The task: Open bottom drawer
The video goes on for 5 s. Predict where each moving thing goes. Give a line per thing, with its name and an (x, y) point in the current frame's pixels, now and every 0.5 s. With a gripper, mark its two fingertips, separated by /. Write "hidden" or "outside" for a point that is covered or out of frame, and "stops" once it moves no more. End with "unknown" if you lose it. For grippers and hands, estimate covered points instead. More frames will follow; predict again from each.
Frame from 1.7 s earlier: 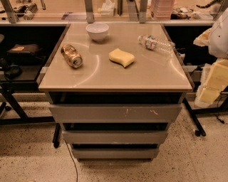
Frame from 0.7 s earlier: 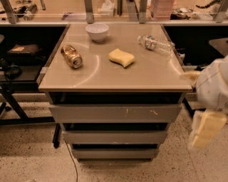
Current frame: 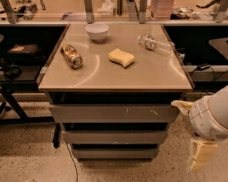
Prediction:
robot gripper with yellow fingers: (172, 103)/(193, 170) (170, 111)/(189, 173) (168, 118)/(185, 176) (164, 124)/(178, 172) (160, 126)/(175, 172) (158, 129)/(171, 174) (155, 136)/(165, 176) (152, 142)/(161, 179) (151, 146)/(158, 181) (150, 149)/(155, 181) (148, 150)/(152, 181)

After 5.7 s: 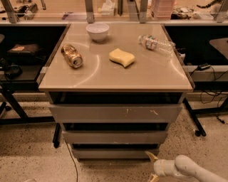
robot gripper with yellow fingers: (146, 152)/(148, 181) (144, 147)/(143, 179) (142, 144)/(141, 174) (138, 143)/(138, 172) (137, 143)/(137, 171) (134, 146)/(133, 164) (133, 149)/(132, 159) (134, 153)/(134, 161) (135, 153)/(134, 161) (137, 151)/(138, 168) (140, 149)/(141, 175)

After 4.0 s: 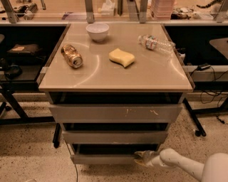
gray drawer: (115, 155) (115, 154) (115, 154) (115, 154) (115, 154) (115, 155) (115, 157) (115, 157) (115, 157) (115, 158) (115, 160)
robot gripper with yellow fingers: (135, 153)/(134, 161) (137, 151)/(138, 168) (140, 149)/(141, 175) (141, 148)/(142, 177) (140, 150)/(140, 170) (139, 153)/(139, 163) (139, 156)/(139, 166) (139, 156)/(139, 166) (139, 155)/(139, 168) (141, 157)/(141, 170) (143, 162)/(142, 173)

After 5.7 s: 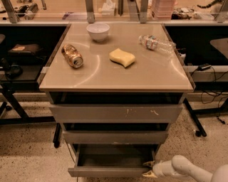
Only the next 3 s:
gray drawer: (115, 161) (115, 162) (115, 163) (114, 164) (114, 165) stops
robot gripper with yellow fingers: (143, 164)/(142, 175) (143, 165)/(143, 176) (143, 167)/(144, 179) (144, 169)/(145, 181) (145, 171)/(145, 181) (145, 174)/(146, 181) (146, 175)/(146, 181)

